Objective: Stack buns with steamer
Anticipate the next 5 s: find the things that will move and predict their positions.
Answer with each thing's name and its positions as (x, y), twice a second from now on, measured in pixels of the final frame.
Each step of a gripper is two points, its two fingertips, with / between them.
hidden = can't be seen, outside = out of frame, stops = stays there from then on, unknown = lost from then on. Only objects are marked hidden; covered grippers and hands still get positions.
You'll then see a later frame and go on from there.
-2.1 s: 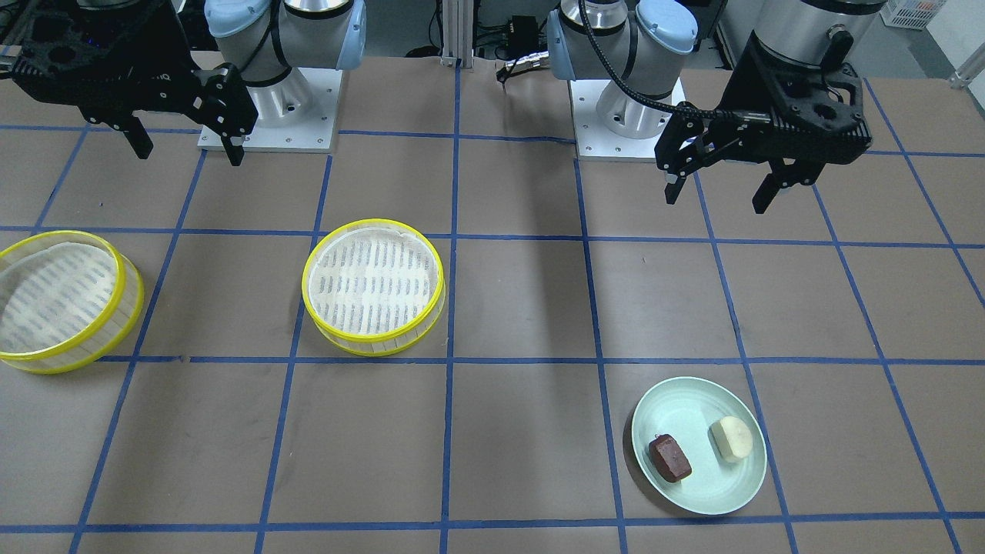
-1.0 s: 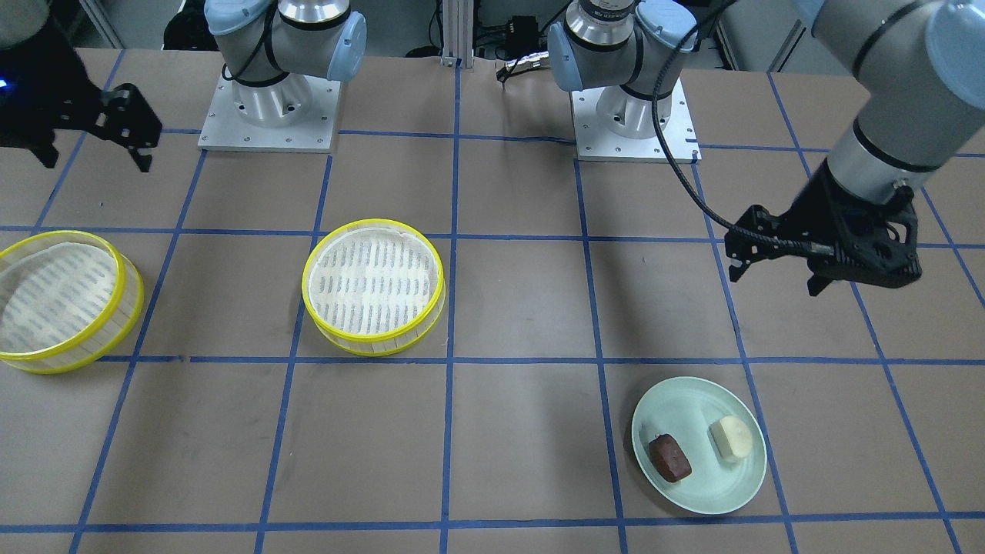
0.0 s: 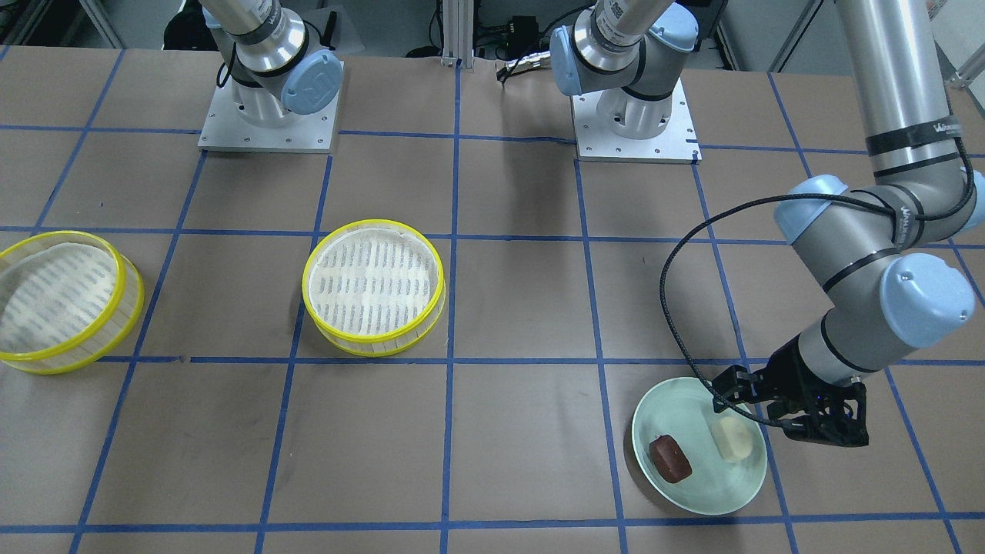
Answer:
white bun: (733, 439) (728, 434) (724, 429) (686, 408) (550, 340) (413, 273) (384, 257) (376, 260) (363, 264) hidden hidden
yellow-rimmed steamer tray: (62, 302) (57, 295) (53, 289) (52, 277) (61, 248) (70, 219) (77, 217) (133, 242) (213, 276) (303, 289) (345, 286)
robot's left gripper: (767, 414)/(715, 407) (744, 424)/(707, 419) (742, 421)/(733, 420) (680, 393)/(676, 392) (494, 319)/(491, 319) (389, 246)/(385, 245) (390, 228)/(387, 228) (418, 244)/(375, 241) (543, 308)/(481, 303) (672, 358)/(609, 354) (687, 408)/(629, 408)
robot's right gripper: outside outside outside outside outside outside outside outside (122, 270)/(115, 270) (245, 283)/(238, 283) (284, 274)/(278, 275)

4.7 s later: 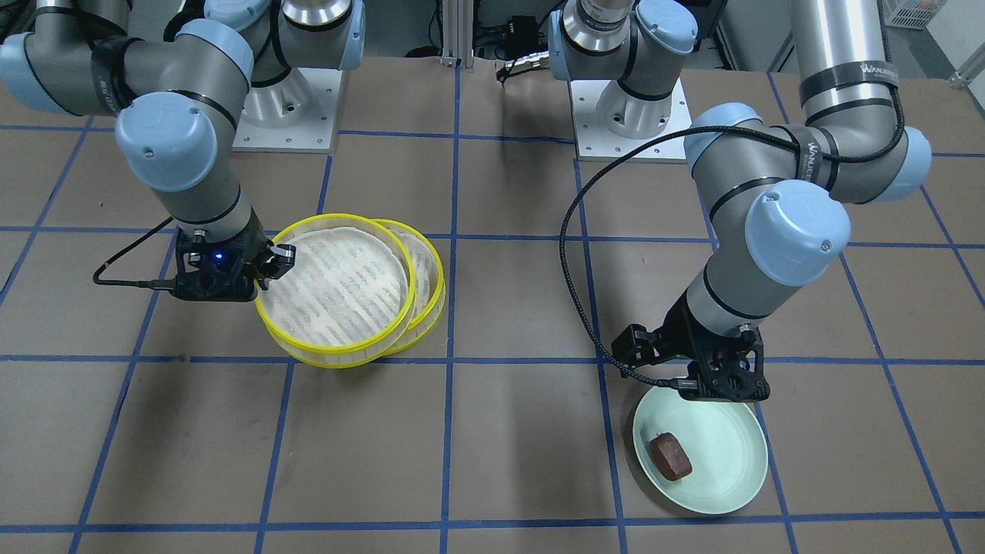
brown bun: (670, 457) (671, 457) (672, 457) (673, 457) (621, 409) (568, 359) (493, 303) (388, 234) (368, 227) stops
yellow-rimmed steamer tray: (337, 291) (349, 283) (360, 276) (372, 268) stops
robot's left gripper: (685, 375)/(622, 373) (694, 421)/(637, 423) (701, 436)/(651, 440) (683, 443)/(657, 446) (673, 427)/(663, 427) (627, 359)/(618, 361) (492, 285)/(483, 286) (390, 215)/(382, 216) (368, 192)/(355, 193) (431, 225)/(370, 229) (560, 252)/(490, 254)
robot's right gripper: (266, 282)/(260, 282) (287, 270)/(282, 271) (294, 265)/(288, 266) (304, 273)/(298, 274) (303, 274)/(297, 275) (298, 273)/(292, 273) (306, 267)/(281, 269) (300, 240)/(230, 245) (256, 180)/(166, 181) (263, 145)/(174, 142) (269, 153)/(184, 144)

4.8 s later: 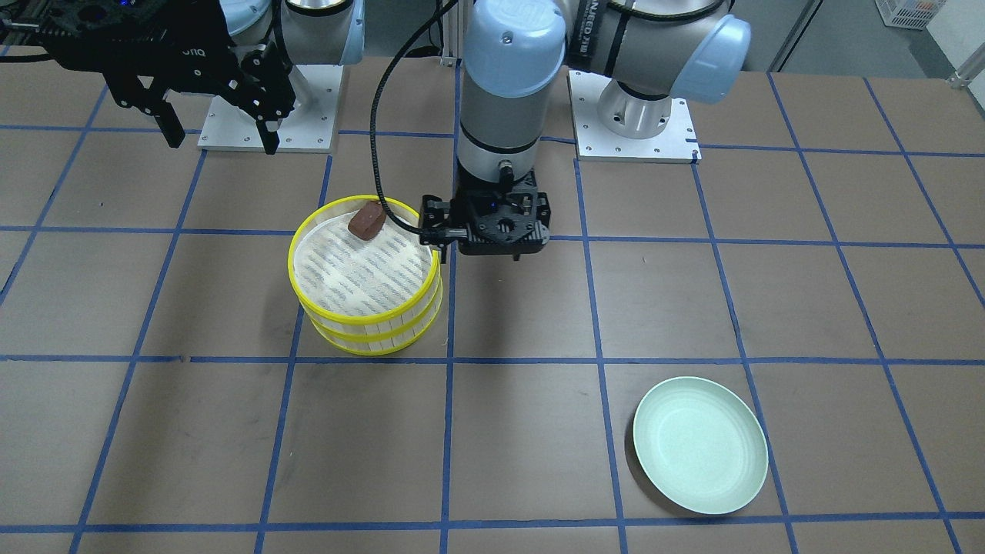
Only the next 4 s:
robot's left gripper: (507, 254)/(441, 257) (636, 217)/(559, 218) (699, 176)/(620, 176) (714, 178)/(638, 177) (711, 180)/(635, 178) stops

